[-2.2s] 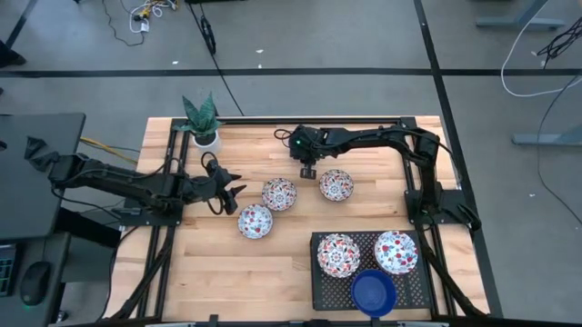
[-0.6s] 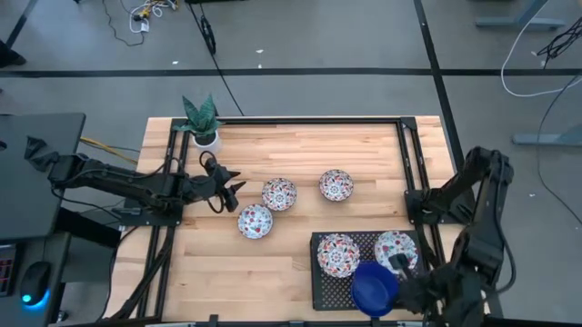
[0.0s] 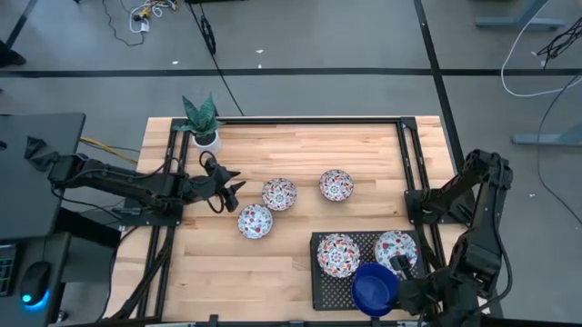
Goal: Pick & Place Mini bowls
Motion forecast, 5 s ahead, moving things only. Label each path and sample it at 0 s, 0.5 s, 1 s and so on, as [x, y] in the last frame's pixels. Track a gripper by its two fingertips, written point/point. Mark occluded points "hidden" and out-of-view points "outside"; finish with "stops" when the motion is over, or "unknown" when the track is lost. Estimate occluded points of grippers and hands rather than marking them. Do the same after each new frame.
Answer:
robot's right gripper: [388, 309]/[387, 307] [387, 308]/[385, 302] [391, 322]/[387, 312] [360, 312]/[356, 307] [306, 226]/[305, 224] [319, 180]/[319, 179] [338, 201]/[338, 198] [334, 211]/[332, 201] [333, 205]/[331, 196] stops

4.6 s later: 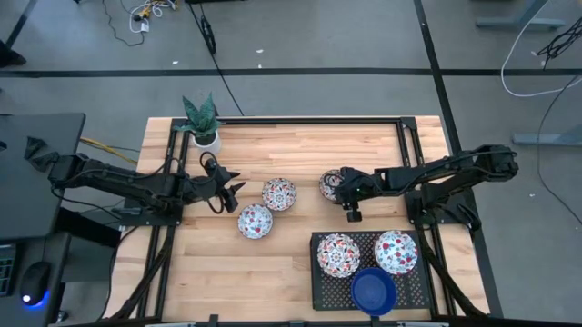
mandala-patterned mini bowl: [336, 185] [334, 182] [339, 170] [346, 209] [344, 245] [343, 258] [341, 256] stops
robot's right gripper: [334, 203]/[333, 195] [333, 198]/[333, 197] [337, 187]/[337, 186] [352, 233]/[351, 233] [354, 281]/[353, 280] [350, 277]/[349, 276] [349, 277]/[348, 275] [347, 276]/[345, 272] [351, 285]/[347, 275] [348, 276]/[347, 275] [350, 272]/[350, 271]

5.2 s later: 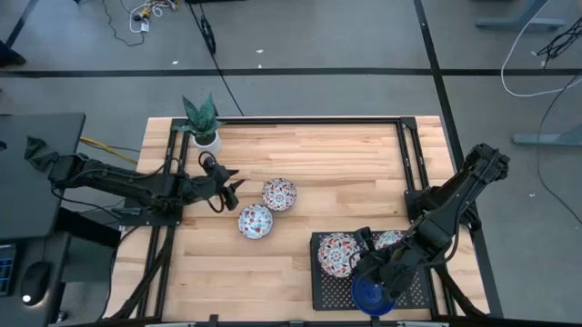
white mini bowl with red and blue flowers: [255, 222] [255, 222] [255, 222] [255, 222] [255, 222] [256, 222] [256, 222] [255, 221] [256, 220] [267, 217] [275, 211]
robot's left gripper: [239, 172]/[244, 180] [239, 172]/[244, 180] [239, 172]/[244, 180] [247, 205]/[247, 216] [245, 230]/[244, 241] [248, 227]/[247, 237] [251, 236]/[250, 242] [250, 234]/[249, 239] [252, 239]/[252, 240] [263, 230]/[263, 231] [271, 229]/[271, 230]
robot's right gripper: [353, 273]/[352, 272] [344, 268]/[344, 267] [310, 222]/[310, 222] [299, 164]/[299, 163] [304, 180]/[305, 179] [306, 184]/[306, 184] [306, 184]/[306, 184] [306, 184]/[306, 184] [306, 189]/[306, 188] [298, 197]/[298, 196] [297, 231]/[292, 221]

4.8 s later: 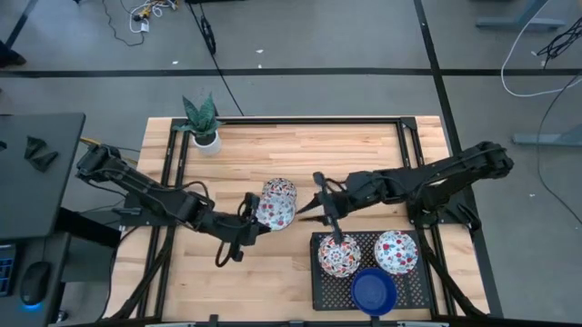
white mini bowl with red and blue flowers: [276, 211] [275, 211] [277, 210] [280, 209] [315, 222] [351, 235] [385, 245] [400, 250] stops
robot's left gripper: [270, 229]/[270, 229] [271, 229]/[271, 230] [273, 229]/[272, 229] [274, 225]/[273, 227] [276, 212]/[275, 222] [258, 193]/[260, 202] [258, 187]/[260, 196] stops
robot's right gripper: [298, 219]/[296, 214] [292, 237]/[285, 226] [289, 228]/[285, 220] [290, 226]/[290, 225] [292, 215]/[292, 214] [339, 236]/[339, 236] [394, 265]/[394, 265] [397, 274]/[397, 273] [399, 278]/[399, 278] [399, 273]/[399, 273] [397, 273]/[397, 273]

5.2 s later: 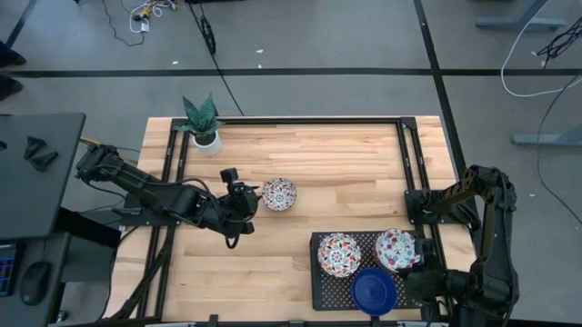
robot's left gripper: [259, 187]/[261, 195] [259, 187]/[261, 195] [259, 187]/[261, 195] [259, 188]/[261, 197] [259, 188]/[262, 197] [269, 202]/[270, 211] [276, 209]/[276, 218] [266, 199]/[267, 207] [271, 202]/[269, 214] [277, 208]/[276, 213] [281, 210]/[281, 211]
robot's right gripper: [397, 271]/[397, 271] [397, 269]/[397, 268] [397, 273]/[397, 263] [397, 273]/[397, 272] [393, 269]/[393, 268] [364, 278]/[364, 278] [302, 225]/[302, 225] [289, 161]/[289, 161] [285, 177]/[285, 176] [300, 203]/[300, 202] [315, 204]/[315, 203]

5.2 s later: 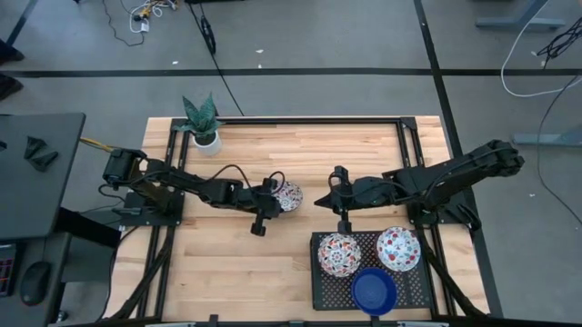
mandala-patterned mini bowl: [286, 196] [284, 196] [284, 194] [288, 191] [301, 195] [309, 202] [313, 210] [321, 220] [342, 242] [343, 257] [342, 253]
robot's left gripper: [282, 211]/[282, 212] [281, 209]/[281, 211] [279, 205]/[277, 211] [279, 207]/[279, 208] [295, 210]/[295, 210] [302, 224]/[301, 224] [303, 224]/[302, 225] [307, 211]/[301, 225] [282, 196]/[280, 209] [278, 201]/[278, 212] [277, 198]/[278, 208]
robot's right gripper: [315, 204]/[315, 204] [314, 205]/[314, 204] [314, 205]/[314, 204] [313, 205]/[313, 204] [316, 220]/[314, 212] [323, 233]/[318, 219] [319, 228]/[317, 225] [326, 237]/[326, 236] [353, 268]/[353, 267] [350, 282]/[349, 282] [350, 275]/[350, 275]

